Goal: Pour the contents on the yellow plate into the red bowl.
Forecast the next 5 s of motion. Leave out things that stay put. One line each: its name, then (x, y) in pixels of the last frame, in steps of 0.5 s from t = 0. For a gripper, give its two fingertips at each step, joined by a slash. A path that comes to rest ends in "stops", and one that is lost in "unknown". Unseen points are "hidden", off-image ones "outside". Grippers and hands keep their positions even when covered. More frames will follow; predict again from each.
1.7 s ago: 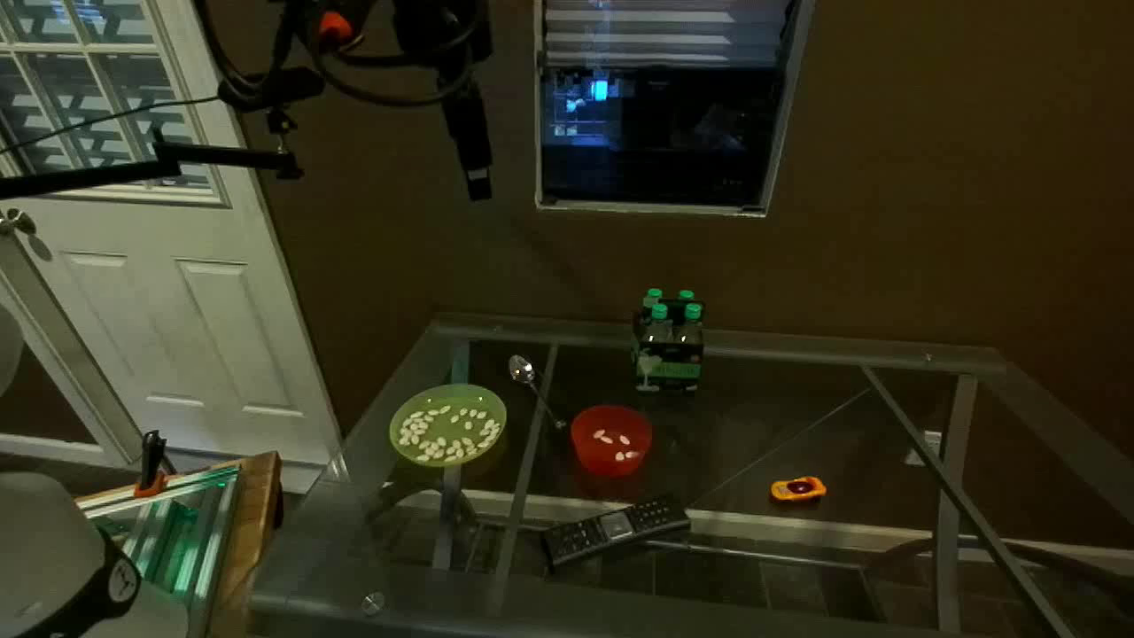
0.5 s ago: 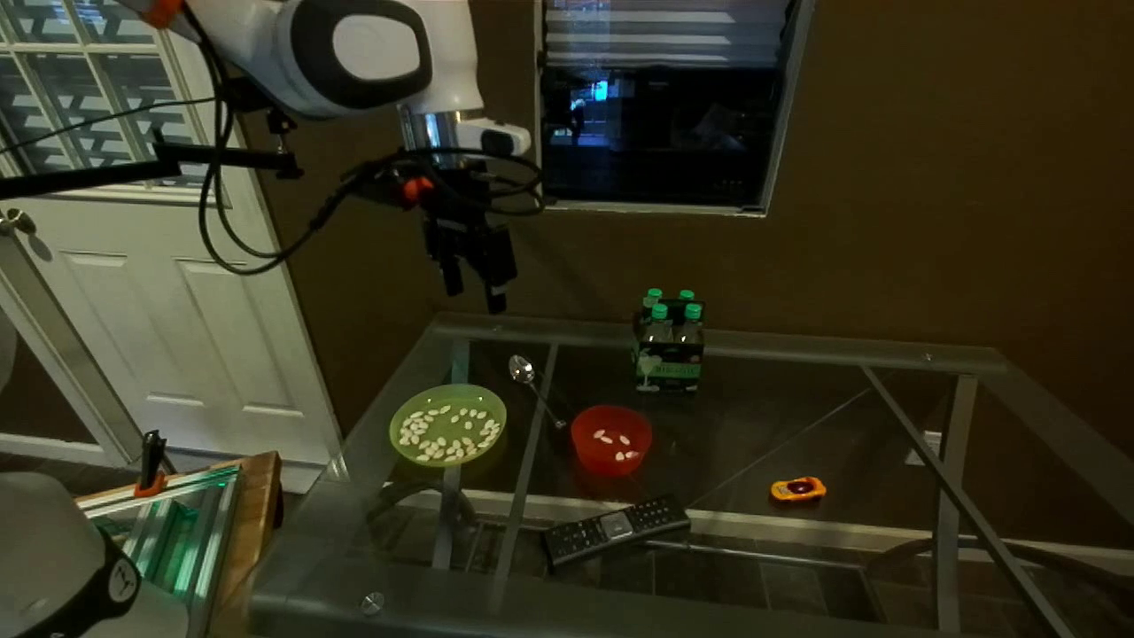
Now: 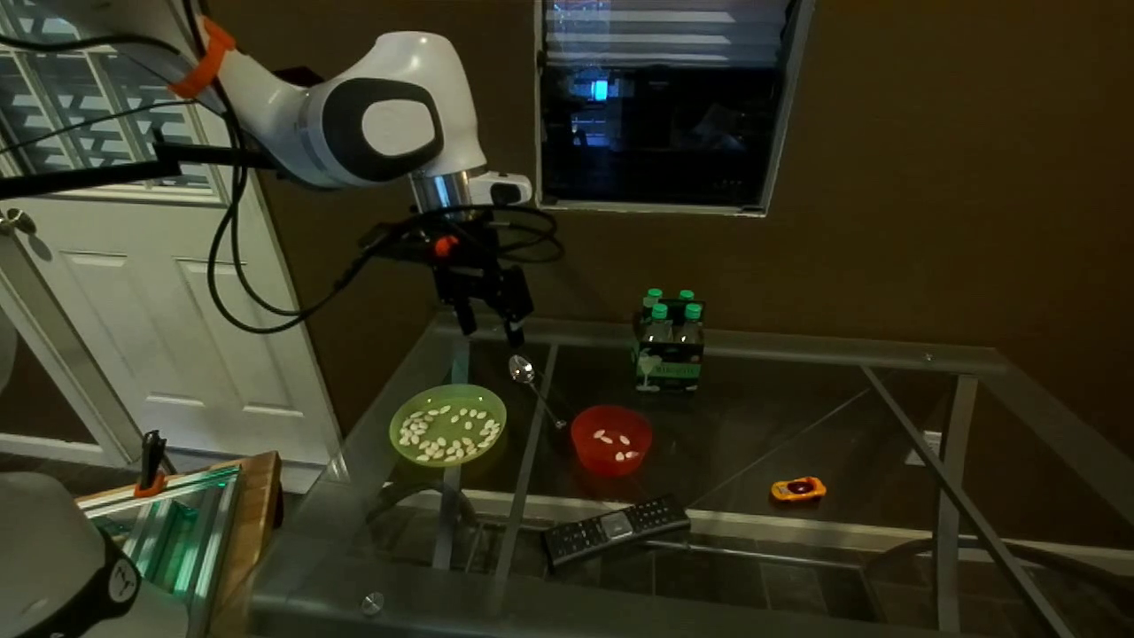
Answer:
yellow-green plate: (446, 425) (446, 425) (446, 425) (446, 425) (446, 425) (453, 422) (460, 417) (464, 413) (475, 425) stops
white seeds: (446, 434) (446, 434) (446, 434) (446, 434) (446, 434) (450, 431) (455, 428) (458, 422) (470, 434) stops
gripper: (518, 343)/(475, 332) (497, 371)/(452, 360) (501, 405)/(454, 398) (513, 425)/(483, 419) (517, 433)/(498, 428) (513, 435)/(505, 433) (514, 427)/(511, 426) (515, 421)/(512, 420) (520, 420)/(517, 419) (517, 426)/(514, 425) (517, 436)/(514, 434)

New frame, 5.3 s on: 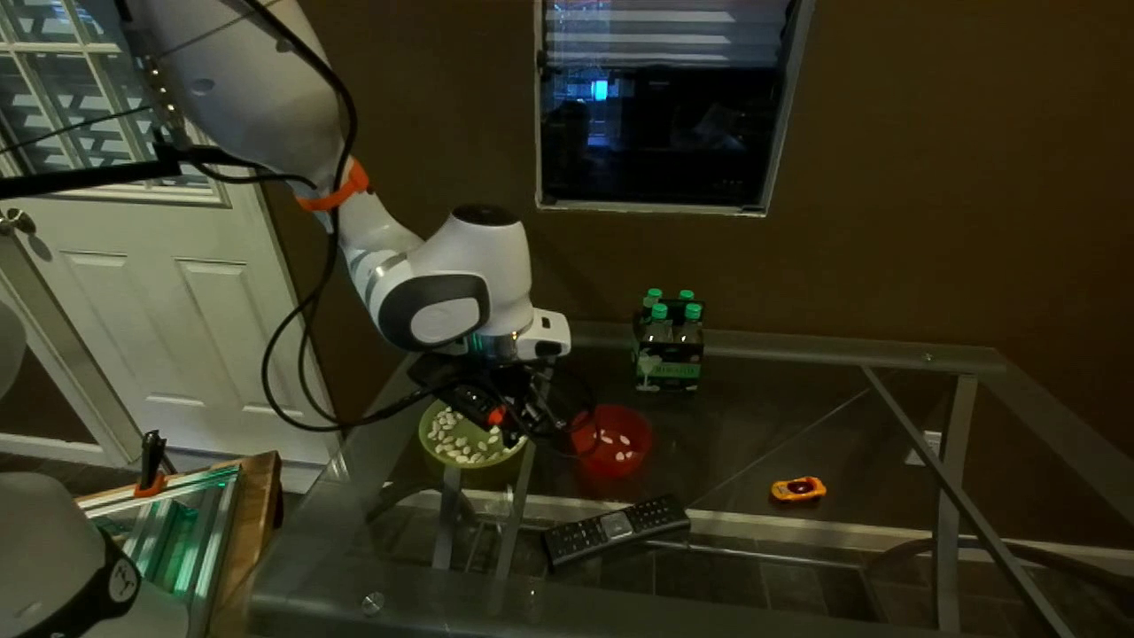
yellow-green plate: (475, 431) (478, 431) (478, 429) (478, 433) (477, 437) (475, 435) (467, 419) (467, 408) (486, 411) (509, 416) (537, 420)
white seeds: (470, 438) (474, 436) (476, 435) (477, 438) (475, 442) (473, 440) (464, 424) (462, 412) (480, 413) (502, 417) (530, 420)
gripper: (513, 443)/(512, 442) (515, 455)/(500, 443) (513, 459)/(504, 449) (511, 461)/(505, 454) (506, 460)/(503, 456) (506, 455)/(505, 454) (499, 441)/(498, 439) (514, 424)/(512, 422) (544, 417)/(542, 415) (547, 416)/(545, 414) (592, 430)/(591, 429)

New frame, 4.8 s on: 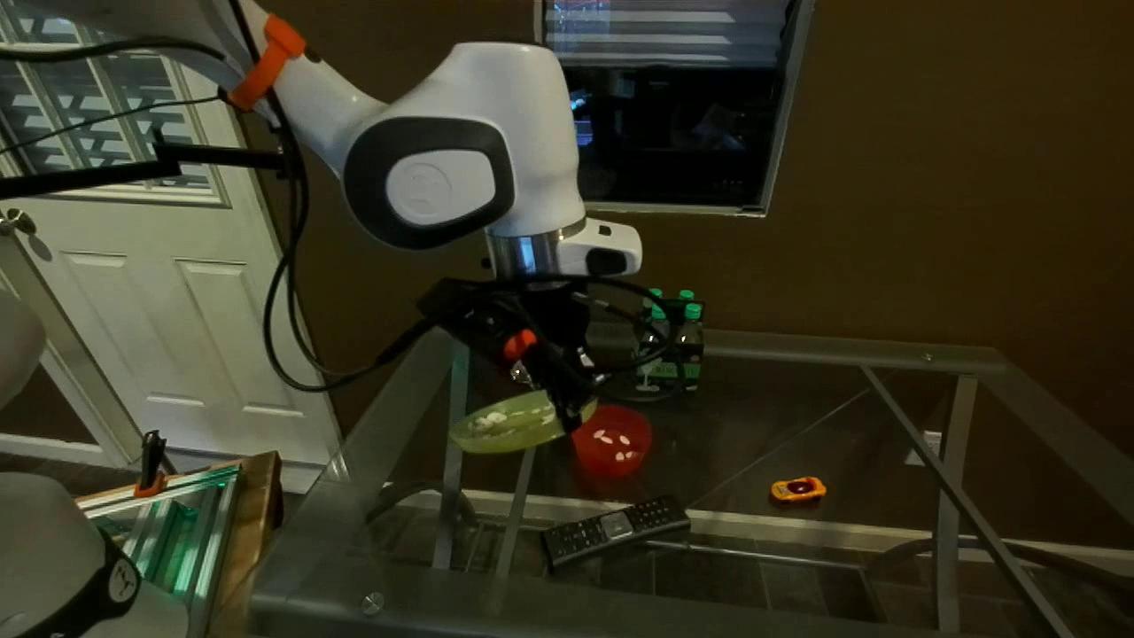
yellow-green plate: (523, 420) (558, 420) (587, 418) (609, 418) (626, 417) (623, 413) stops
white seeds: (516, 420) (551, 420) (579, 418) (601, 418) (617, 417) (614, 415) (613, 415) (612, 415) (611, 418) (610, 423) (606, 427)
gripper: (573, 428)/(571, 427) (607, 420)/(606, 420) (635, 416)/(633, 415) (662, 414)/(661, 414) (672, 406)/(670, 406) (667, 394)/(665, 394) (664, 385)/(662, 385) (662, 382)/(660, 382) (660, 379)/(658, 380) stops

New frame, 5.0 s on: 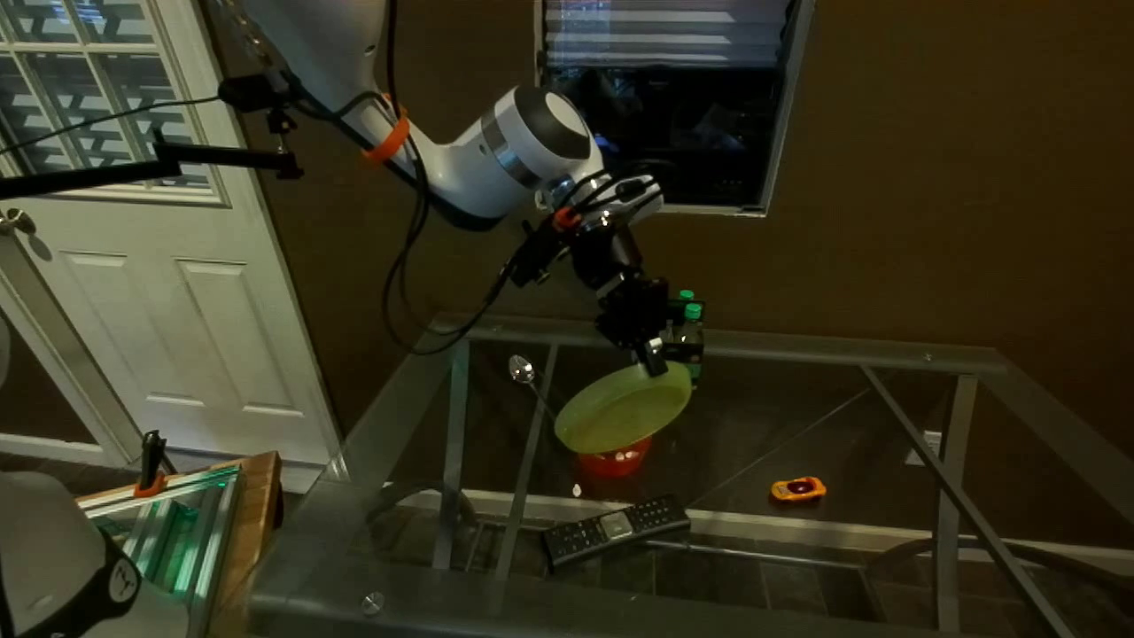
yellow-green plate: (622, 408) (615, 403) (605, 405) (609, 404) (613, 401) (620, 393) (622, 384) (612, 382) (589, 381) (545, 383) (502, 384)
gripper: (662, 372)/(661, 373) (652, 366)/(651, 366) (640, 375)/(639, 376) (641, 375)/(640, 376) (638, 367)/(638, 368) (639, 364)/(638, 365) (661, 338)/(661, 338) (674, 341)/(672, 341) (650, 388)/(648, 387) (608, 399)/(606, 397) (555, 393)/(553, 392)

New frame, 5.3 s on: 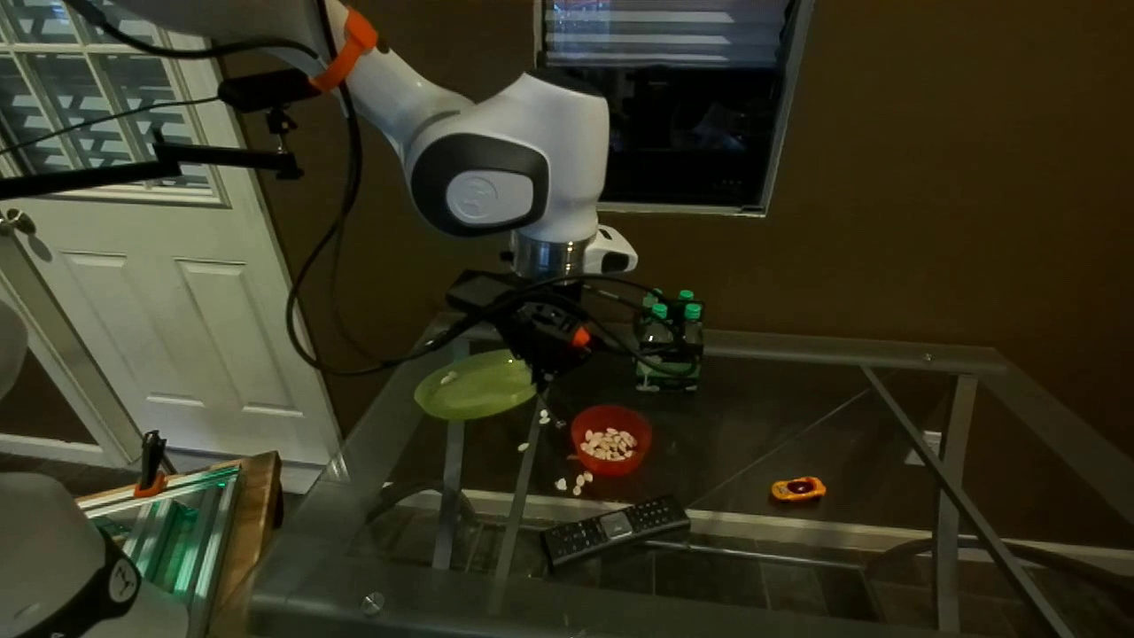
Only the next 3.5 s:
yellow-green plate: (478, 385) (466, 399) (453, 414) (449, 424) stops
gripper: (543, 390)/(541, 389) (539, 397)/(537, 397) (515, 419)/(513, 418) (510, 421)/(508, 420) (509, 423)/(507, 422) (528, 421)/(509, 419) (547, 401)/(500, 389) (521, 399)/(472, 374)

